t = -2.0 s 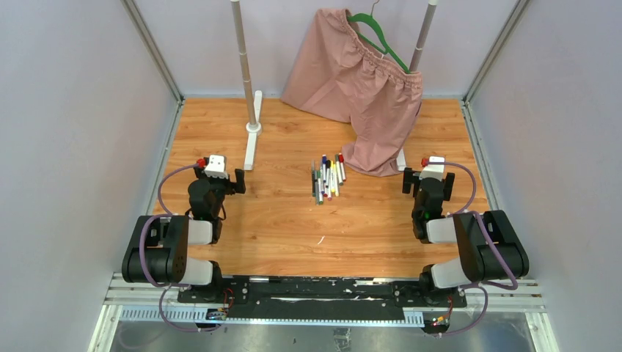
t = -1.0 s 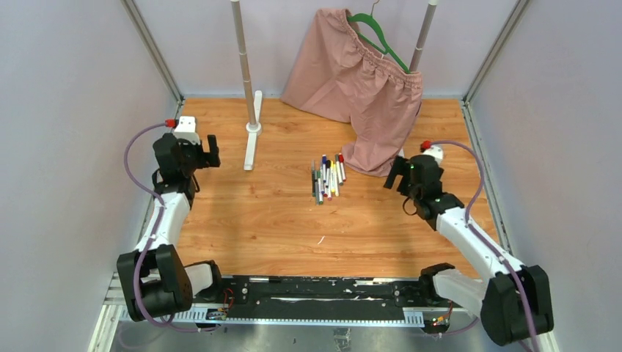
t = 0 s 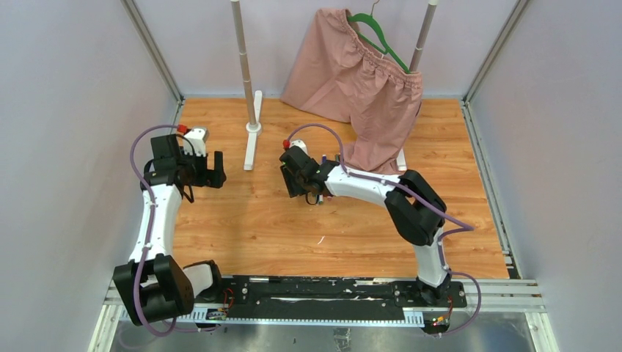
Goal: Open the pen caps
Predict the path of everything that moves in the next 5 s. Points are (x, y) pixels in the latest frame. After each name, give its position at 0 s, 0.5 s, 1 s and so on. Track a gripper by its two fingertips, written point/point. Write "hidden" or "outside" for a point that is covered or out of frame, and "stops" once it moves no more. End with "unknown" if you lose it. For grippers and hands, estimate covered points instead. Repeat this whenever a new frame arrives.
thin dark green pen: hidden hidden hidden (313, 180) (313, 180) (309, 181) (310, 188) (297, 203) (287, 210) (282, 210) (280, 203)
clear pen cap: hidden hidden hidden hidden hidden hidden (300, 179) (285, 192) (274, 200) hidden hidden
robot's left gripper: (199, 173)/(225, 177) (201, 175)/(227, 179) (203, 175)/(228, 179) (203, 173)/(228, 178) (203, 173)/(229, 177) (204, 174)/(229, 178) (213, 173)/(236, 180) (246, 178)/(257, 206) (270, 197)/(263, 222) (272, 198)/(265, 213) (269, 195)/(268, 195)
robot's right gripper: (292, 190)/(304, 185) (301, 197)/(313, 193) (303, 197)/(316, 192) (305, 186)/(316, 182) (304, 185)/(313, 182) (305, 188)/(313, 185) (311, 190)/(311, 190) (304, 209)/(304, 209) (293, 215)/(293, 215) (286, 213)/(286, 213) (281, 214)/(285, 212)

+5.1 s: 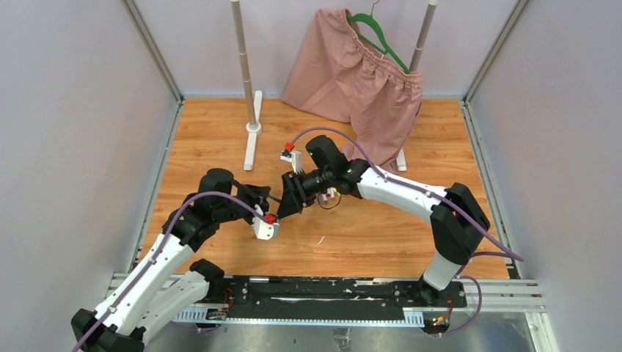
thin dark green pen: (279, 201) (282, 207) (284, 211) (287, 213) (301, 225) (326, 228) hidden (364, 219) stops
robot's left gripper: (270, 191)/(270, 192) (269, 193)/(268, 195) (270, 191)/(267, 202) (270, 197)/(269, 201) (272, 196)/(271, 199) (262, 184)/(261, 187) (263, 204)/(263, 207) (270, 211)/(270, 214) (272, 208)/(273, 217) (262, 164)/(272, 185) (258, 175)/(269, 196)
robot's right gripper: (277, 217)/(282, 214) (269, 213)/(275, 209) (273, 213)/(273, 213) (275, 215)/(275, 214) (280, 216)/(281, 216) (311, 235)/(311, 234) (359, 214)/(360, 214) (360, 213)/(363, 212) (357, 212)/(365, 210) (346, 164)/(356, 163) (343, 165)/(346, 165)

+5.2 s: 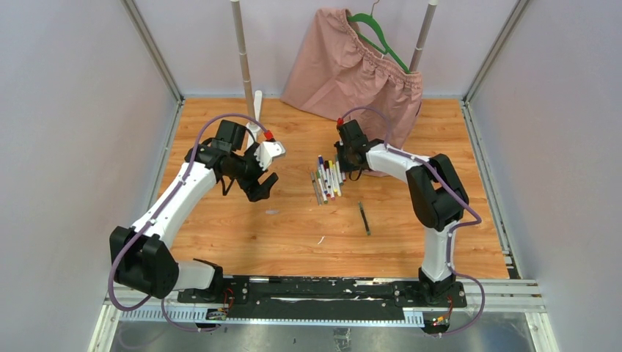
white marker with red tip: (342, 166) (342, 166) (337, 153) (307, 171) (281, 197) (273, 203) (274, 202) (274, 200) (278, 203) (300, 213) hidden
red marker cap: hidden hidden (330, 134) (301, 161) (272, 188) hidden hidden hidden hidden hidden hidden
robot's left gripper: (258, 176)/(269, 196) (259, 176)/(270, 196) (258, 173)/(270, 195) (259, 164)/(260, 195) (267, 180)/(260, 201) (265, 191)/(264, 194) (265, 192)/(264, 194) (264, 190)/(263, 193) (265, 192)/(264, 194) (256, 184)/(256, 187) (261, 198)/(260, 201)
robot's right gripper: (342, 169)/(345, 168) (342, 170)/(344, 170) (343, 154)/(343, 154) (310, 174)/(310, 174) (279, 200)/(279, 200) (272, 204)/(272, 204) (270, 209)/(275, 208) (266, 205)/(270, 205) (271, 206)/(271, 206) (293, 221)/(293, 221) (341, 205)/(342, 205)

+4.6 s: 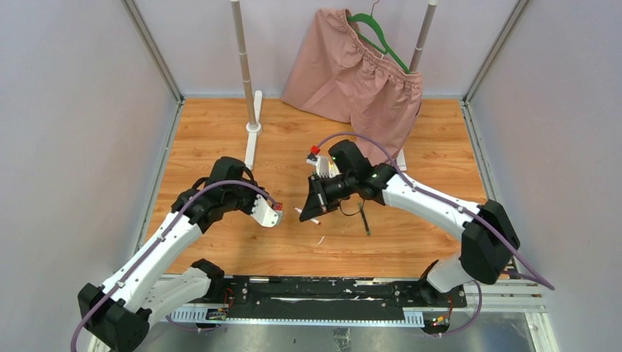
white marker with red tip: (308, 216) hidden hidden (354, 215) stops
white marker with grey-green ends: hidden (337, 170) (337, 170) (337, 170) (337, 170) (337, 170) (337, 170) (339, 170) (340, 167) (312, 179) (296, 197)
grey-green marker cap: hidden (333, 159) (333, 159) (333, 159) (333, 159) (333, 159) (333, 159) hidden hidden (294, 169) hidden
robot's left gripper: (255, 184)/(254, 187) (264, 201)/(264, 203) (271, 206)/(272, 209) (273, 205)/(273, 212) (272, 185)/(274, 196) (258, 165)/(267, 182) (255, 166)/(267, 187) (254, 165)/(268, 189) (253, 159)/(266, 185) (257, 150)/(259, 184) (284, 175)/(272, 198)
robot's right gripper: (302, 218)/(302, 218) (350, 210)/(351, 210) (352, 210)/(354, 210) (352, 212)/(358, 211) (350, 203)/(362, 201) (336, 170)/(344, 168) (339, 169)/(343, 168) (338, 174)/(343, 174) (342, 172)/(342, 172) (322, 167)/(322, 167) (298, 204)/(298, 203)

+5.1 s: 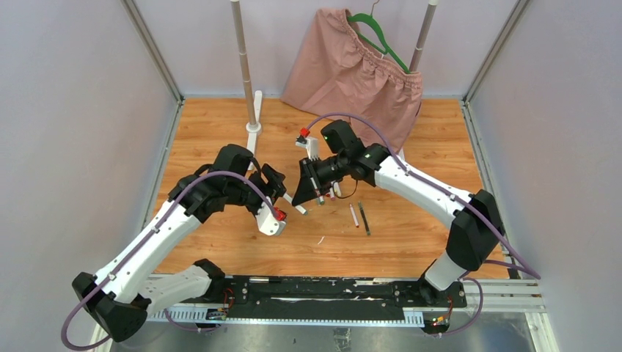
white marker with grey-green ends: (293, 202) (294, 203) (293, 202) (291, 200) (292, 196) (301, 198) (327, 211) (349, 210) (354, 212) (360, 213) (363, 213)
robot's left gripper: (285, 177)/(273, 196) (276, 183)/(275, 186) (276, 183)/(275, 186) (273, 183)/(272, 186) (272, 179)/(271, 182) (275, 170)/(274, 173) (257, 169)/(256, 173) (265, 196)/(265, 199) (267, 201)/(267, 208) (266, 199)/(267, 207) (264, 165)/(271, 190)
robot's right gripper: (294, 203)/(294, 203) (292, 204)/(292, 204) (282, 196)/(284, 195) (281, 197)/(282, 197) (282, 200)/(283, 200) (294, 204)/(295, 204) (326, 212)/(328, 212) (346, 211)/(347, 211) (345, 211)/(350, 210) (354, 210)/(357, 209) (344, 182)/(353, 180)

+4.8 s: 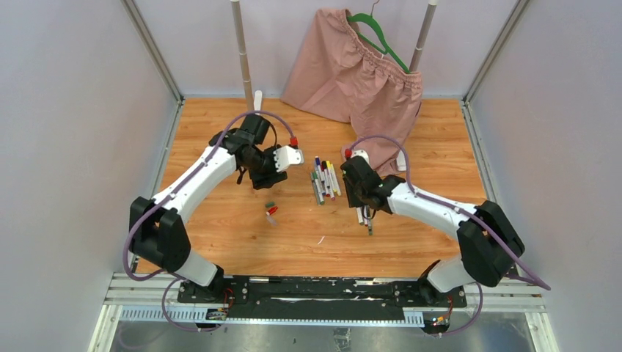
white marker with pale yellow ends: (336, 179) (336, 179) (336, 179) (333, 179) (333, 179) (333, 179) (339, 179) (335, 173) (302, 196) (290, 204) (290, 201)
thin grey pen: (315, 189) (315, 189) (315, 189) (311, 190) (303, 192) (298, 193) (294, 193) (294, 193) (294, 193) hidden hidden
robot's left gripper: (269, 171)/(271, 187) (259, 162)/(268, 189) (258, 164)/(268, 190) (259, 165)/(268, 191) (259, 166)/(268, 192) (258, 169)/(267, 195) (258, 169)/(267, 195) (263, 170)/(266, 199) (281, 177)/(271, 206) (276, 187)/(273, 195) (272, 193)/(272, 194)
robot's right gripper: (352, 198)/(360, 196) (336, 179)/(343, 177) (336, 178)/(341, 177) (336, 179)/(341, 178) (336, 178)/(341, 177) (334, 179)/(339, 178) (338, 180)/(341, 179) (335, 170)/(335, 170) (300, 195)/(300, 195) (285, 202)/(285, 202) (281, 201)/(284, 200)

